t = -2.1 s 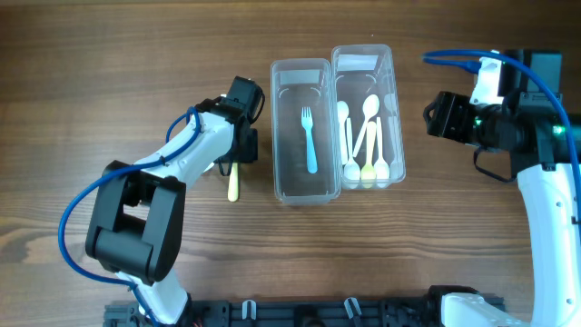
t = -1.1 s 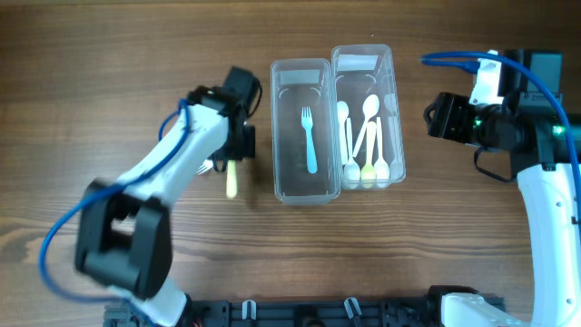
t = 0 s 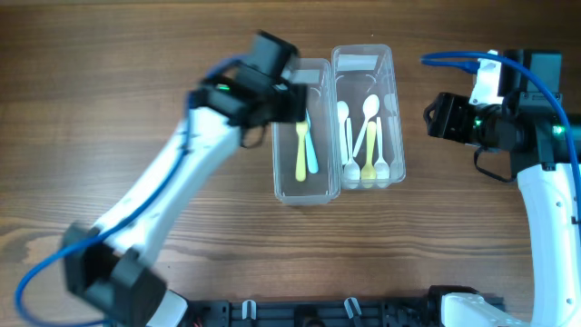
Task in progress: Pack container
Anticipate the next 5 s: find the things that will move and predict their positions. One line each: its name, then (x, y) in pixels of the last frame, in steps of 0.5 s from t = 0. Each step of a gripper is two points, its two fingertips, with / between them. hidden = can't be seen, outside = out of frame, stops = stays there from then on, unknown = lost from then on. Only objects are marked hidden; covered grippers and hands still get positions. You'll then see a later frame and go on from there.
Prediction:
thin white plastic fork: hidden (231, 108) (231, 108) (230, 110) (228, 118) (270, 125) (308, 139) (321, 162) stops
robot's left gripper: (271, 100)/(303, 102) (205, 77)/(232, 82) (219, 90)/(242, 98) (232, 102)/(239, 105) (232, 114)/(233, 114) (261, 88)/(261, 89) (306, 136)/(317, 136) (213, 109)/(238, 108) (200, 138)/(218, 141) (212, 144)/(231, 151) (218, 151)/(225, 154)

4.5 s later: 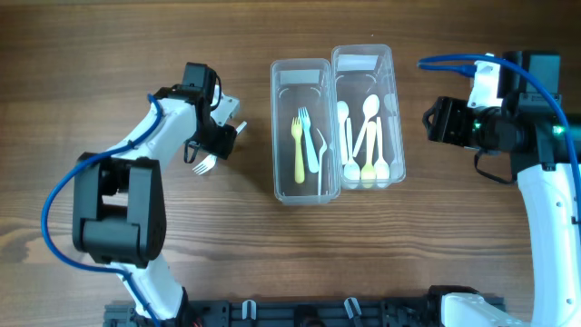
white plastic fork: (219, 149) (222, 158) (226, 163) (264, 135) (312, 141) (320, 146) stops
robot's left gripper: (212, 143)/(230, 150) (217, 150)/(227, 154) (229, 168)/(229, 168) (260, 134)/(260, 134) (314, 136)/(317, 136) (294, 138)/(321, 139) (168, 117)/(214, 114) (87, 198)/(153, 181) stops
robot's right gripper: (425, 118)/(456, 124) (425, 115)/(457, 121) (425, 115)/(457, 121) (425, 115)/(457, 121) (425, 115)/(456, 121) (425, 113)/(455, 119) (453, 144)/(499, 145) (454, 215)/(521, 203) (453, 215)/(521, 202) (453, 218)/(519, 208) (432, 192)/(492, 182)

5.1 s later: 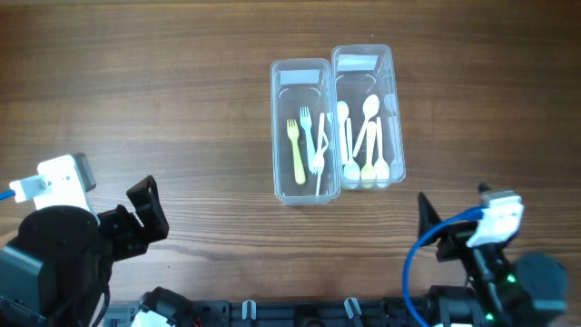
robot's left gripper: (86, 197)/(153, 180) (86, 197)/(153, 180) (86, 197)/(153, 180) (86, 197)/(153, 180) (85, 198)/(151, 179) (67, 170)/(113, 137) (124, 181)/(164, 162) (139, 191)/(179, 176) stops
robot's right gripper: (419, 194)/(473, 185) (405, 195)/(454, 187) (397, 201)/(442, 194) stops

